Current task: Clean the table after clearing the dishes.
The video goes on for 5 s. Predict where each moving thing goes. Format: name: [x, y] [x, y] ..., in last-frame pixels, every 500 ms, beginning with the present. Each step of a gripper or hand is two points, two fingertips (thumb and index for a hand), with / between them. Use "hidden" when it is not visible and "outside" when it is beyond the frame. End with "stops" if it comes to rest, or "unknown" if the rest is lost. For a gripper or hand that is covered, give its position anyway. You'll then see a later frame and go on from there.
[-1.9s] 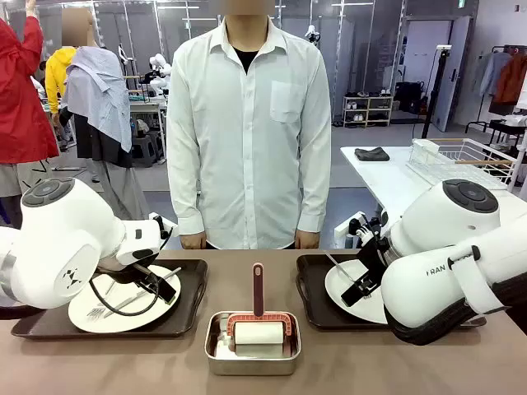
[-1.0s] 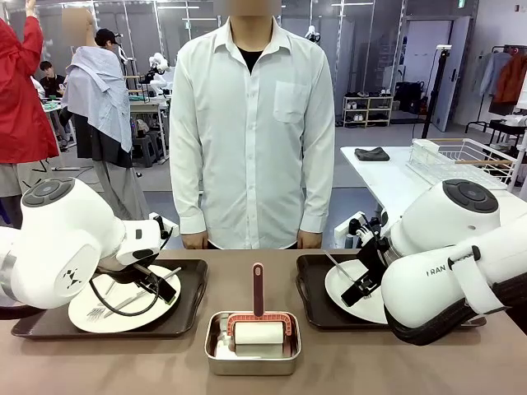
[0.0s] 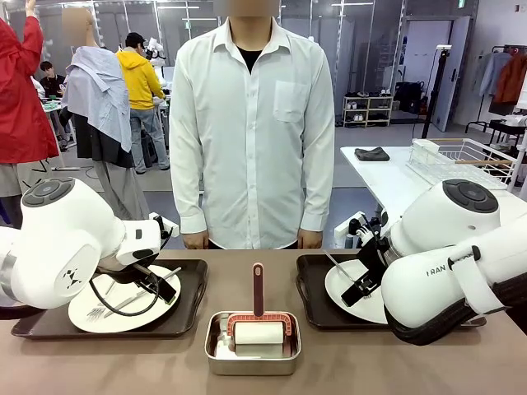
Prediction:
dark brown tray: [117, 299] [117, 299] [117, 299] [117, 299] [117, 299] [117, 299] [117, 299] [117, 299] [120, 296] [154, 274] [223, 232]
white plate: [125, 298] [125, 298] [125, 298] [125, 298] [125, 298] [125, 298] [125, 298] [125, 298] [128, 294] [159, 271] [227, 229]
silver fork: [108, 292] [108, 292] [108, 292] [108, 292] [108, 292] [108, 292] [108, 292] [108, 292] [110, 289] [140, 268] [208, 229]
silver table knife: [142, 292] [142, 292] [142, 292] [142, 292] [142, 292] [142, 292] [142, 292] [142, 292] [143, 291] [171, 268] [233, 225]
hand on the left: [206, 249]/[200, 258] [205, 249]/[199, 258] [205, 249]/[199, 258] [205, 249]/[199, 258] [206, 249]/[200, 258] [213, 248]/[207, 256] [170, 251]/[162, 258] [92, 258]/[81, 263] [59, 274]/[43, 278] [85, 270]/[72, 276] [174, 235]/[167, 244]
hand on the right: [300, 248]/[306, 257] [299, 248]/[305, 257] [299, 248]/[304, 257] [298, 248]/[304, 257] [299, 248]/[304, 257] [307, 248]/[312, 257] [282, 253]/[287, 264] [232, 261]/[237, 276] [208, 273]/[209, 285] [229, 252]/[229, 261] [270, 208]/[273, 215]
robot's left gripper: [170, 301]/[144, 283] [179, 286]/[153, 272] [155, 221]/[141, 229] [31, 198]/[26, 222] outside outside stops
robot's right gripper: [374, 282]/[347, 302] [364, 266]/[338, 280] [386, 238]/[368, 229] [488, 234]/[482, 204] outside outside stops

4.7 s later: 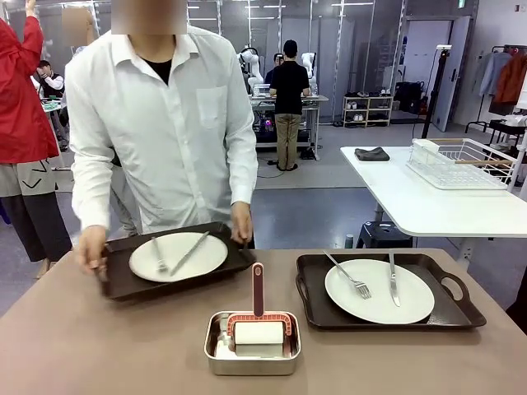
dark brown tray: [175, 261] [255, 213] [322, 180] [359, 173] [379, 174] [389, 174] [392, 174] stops
white plate: [179, 257] [259, 210] [323, 177] [355, 170] [375, 170] [386, 171] stops
silver fork: [159, 255] [241, 211] [310, 179] [339, 172] hidden [387, 174] [388, 173] [389, 173] [390, 173] [398, 130] [400, 118]
silver table knife: [189, 253] [261, 207] [320, 174] [344, 168] hidden hidden hidden hidden [389, 170] stops
dark grey cloth: [372, 154] [372, 154] [372, 154] [372, 154] [372, 154] hidden hidden hidden [364, 151] [392, 127] [399, 125]
hand on the left: [104, 262]/[93, 269] [220, 216]/[217, 227] [318, 185]/[318, 197] [372, 179]/[371, 188] [400, 176]/[398, 186] [406, 174]/[405, 185] [404, 173]/[403, 182] [397, 171]/[394, 179] [390, 170]/[385, 175] [397, 130]/[398, 136] [396, 118]/[397, 124]
hand on the right: [244, 235]/[246, 244] [287, 190]/[292, 196] [320, 158]/[325, 164] [329, 152]/[333, 158] outside outside outside outside outside [385, 113]/[390, 117] [380, 113]/[387, 116]
robot's left gripper: outside outside outside [93, 194]/[82, 210] [165, 262]/[162, 257] [162, 261]/[159, 257] [168, 275]/[169, 264] [193, 258]/[201, 248] [229, 257]/[236, 248] [253, 261]/[256, 248] [259, 277]/[261, 262]

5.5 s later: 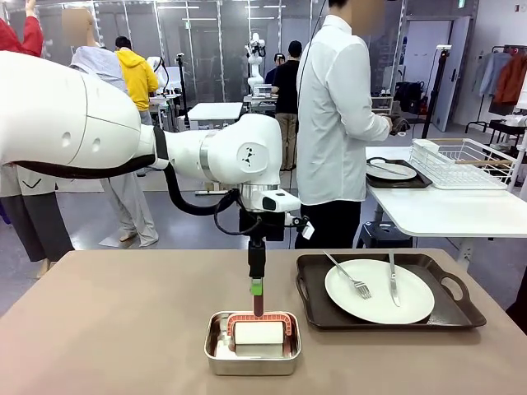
pink lint roller: [259, 315] [259, 315] [259, 315] [257, 305] [232, 290] [173, 280] [163, 281] [168, 277] [181, 277] [187, 287] [183, 289]
silver fork: [398, 124] [396, 112] [399, 117] [415, 131] [427, 146] [427, 153] stops
silver table knife: [389, 170] [389, 170] [389, 170] [389, 170] [389, 170] [389, 170] [392, 170] [395, 138] [397, 123] stops
dark grey cloth: [393, 123] [392, 115] [382, 121] [371, 124] [367, 126] hidden hidden [375, 126] [390, 129] stops
hand on the left: [390, 118]/[391, 125] [394, 112]/[396, 118] [396, 117]/[398, 123] [416, 128]/[417, 134] [418, 143]/[416, 151] [387, 161]/[383, 168] [390, 164]/[385, 171] [396, 136]/[398, 142] [393, 123]/[395, 129] stops
hand on the right: outside [381, 106]/[389, 108] outside outside outside outside outside outside outside [380, 118]/[385, 120] outside
robot's left gripper: [256, 294]/[257, 278] [258, 299]/[258, 293] [258, 293]/[258, 293] [258, 295]/[257, 291] [233, 247]/[231, 244] [155, 252]/[150, 252] [149, 265]/[144, 267] [152, 264]/[146, 266] [172, 263]/[166, 267] [175, 278]/[169, 282] [174, 280]/[168, 284]

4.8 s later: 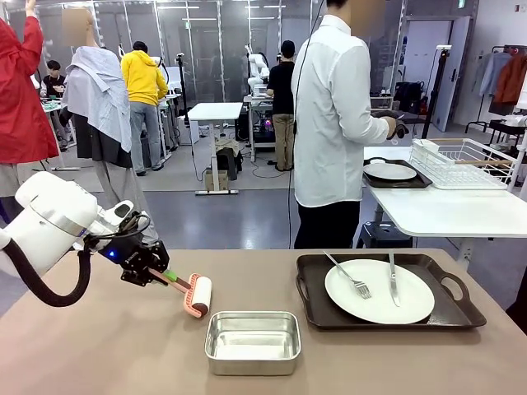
pink lint roller: [186, 289] [178, 290] [140, 290] [99, 290] [69, 285] [58, 272] [57, 267] [58, 269] [129, 255] [189, 255] [229, 275]
white plate: [390, 171] [390, 171] [390, 171] [390, 171] [390, 171] [390, 171] [388, 156] [387, 148] [387, 145] [391, 144] [399, 144]
silver table knife: [398, 123] [394, 124] [417, 127] [430, 135] [429, 146] stops
dark grey cloth: [391, 125] [388, 128] [373, 129] [364, 130] [365, 130] hidden [381, 137] [381, 143] [390, 140] [394, 136] [390, 134]
hand on the left: [394, 119]/[395, 126] [386, 121]/[388, 127] [418, 120]/[419, 126] [435, 127]/[435, 134] [424, 147]/[422, 156] [402, 170]/[402, 180] [395, 154]/[391, 160] [389, 142]/[387, 151] [388, 138]/[387, 148] [390, 137]/[390, 147] [398, 139]/[397, 148]
robot's left gripper: [174, 280]/[168, 284] [163, 280]/[158, 285] [131, 280]/[126, 284] [85, 279]/[79, 282] [45, 278]/[37, 280] [43, 258]/[35, 259] [42, 255]/[35, 257] [43, 257]/[36, 258] [89, 231]/[83, 230] [185, 237]/[184, 233] [228, 257]/[229, 251]

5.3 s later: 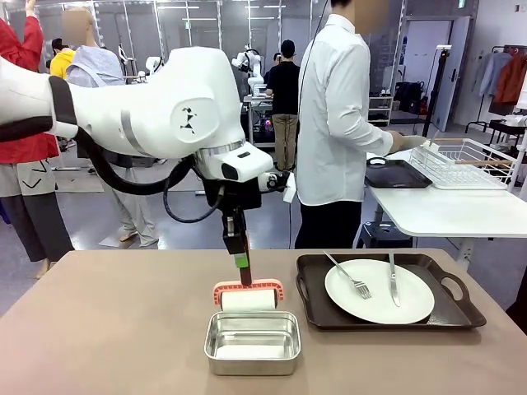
pink lint roller: [247, 284] [252, 303] [252, 314] stops
white plate: [400, 143] [466, 129] [474, 144] [479, 148] stops
dark grey cloth: [387, 138] [380, 138] hidden [371, 141] [373, 145] [372, 148] [370, 151] stops
hand on the left: [403, 137]/[401, 146] [471, 117]/[471, 125] [486, 127]/[486, 135] [482, 135]/[484, 144] [410, 165]/[408, 174] [378, 179]/[376, 187] [360, 187]/[361, 194] [342, 196]/[346, 201] [311, 207]/[306, 212] [232, 226]/[227, 233] [236, 235]/[232, 241]
hand on the right: outside outside outside outside outside outside outside outside [333, 190]/[335, 194] [321, 210]/[323, 216] [327, 233]/[331, 239]
robot's left gripper: [244, 265]/[245, 259] [252, 286]/[252, 280] [248, 299]/[249, 293] [242, 301]/[245, 277] [241, 297]/[244, 271] [239, 297]/[241, 271] [241, 297]/[243, 272] [240, 289]/[239, 265] [192, 222]/[175, 214] [94, 155]/[89, 174] outside/[6, 206]

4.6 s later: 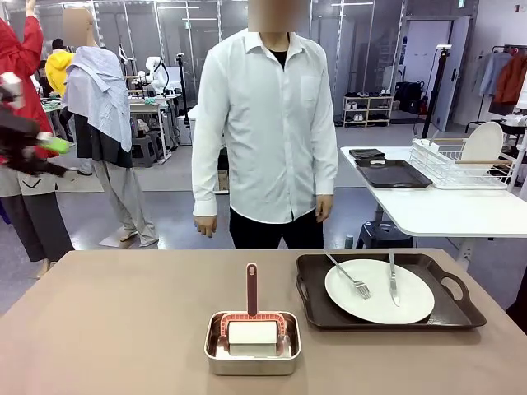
dark brown tray: [385, 292] [385, 292] [385, 292] [385, 292] [376, 283] [357, 258] [329, 217] [322, 190] [345, 175] [375, 166] [382, 168]
white plate: [380, 291] [380, 291] [380, 291] [380, 291] [372, 282] [353, 257] [326, 216] [322, 188] [346, 173] [373, 162] hidden
silver fork: [348, 276] [348, 276] [348, 276] [348, 276] [342, 269] [326, 248] [302, 212] [301, 188] [332, 174] [365, 164] hidden
silver table knife: [394, 280] [394, 280] [394, 280] [394, 280] [388, 273] [369, 252] [337, 213] [324, 185] [343, 170] [370, 160] hidden
hand on the left: [214, 230]/[209, 237] [242, 237]/[237, 242] [269, 239]/[265, 245] [275, 241]/[271, 248] [286, 250]/[279, 262] [287, 239]/[277, 255] [272, 202]/[265, 222] [285, 181]/[284, 202] [330, 173]/[330, 190] [371, 168]/[370, 179] outside
hand on the right: [318, 215]/[319, 221] [330, 237]/[334, 244] [361, 242]/[362, 248] [431, 236]/[433, 244] [441, 248]/[438, 257] [419, 241]/[414, 250] [374, 198]/[371, 208] [344, 167]/[344, 176] [344, 155]/[349, 160] [357, 145]/[363, 150] [360, 141]/[365, 147]
robot's left gripper: [65, 151]/[67, 173] outside outside stops
robot's right gripper: outside outside outside outside outside outside outside outside outside [411, 193]/[389, 184] [334, 241]/[313, 247]

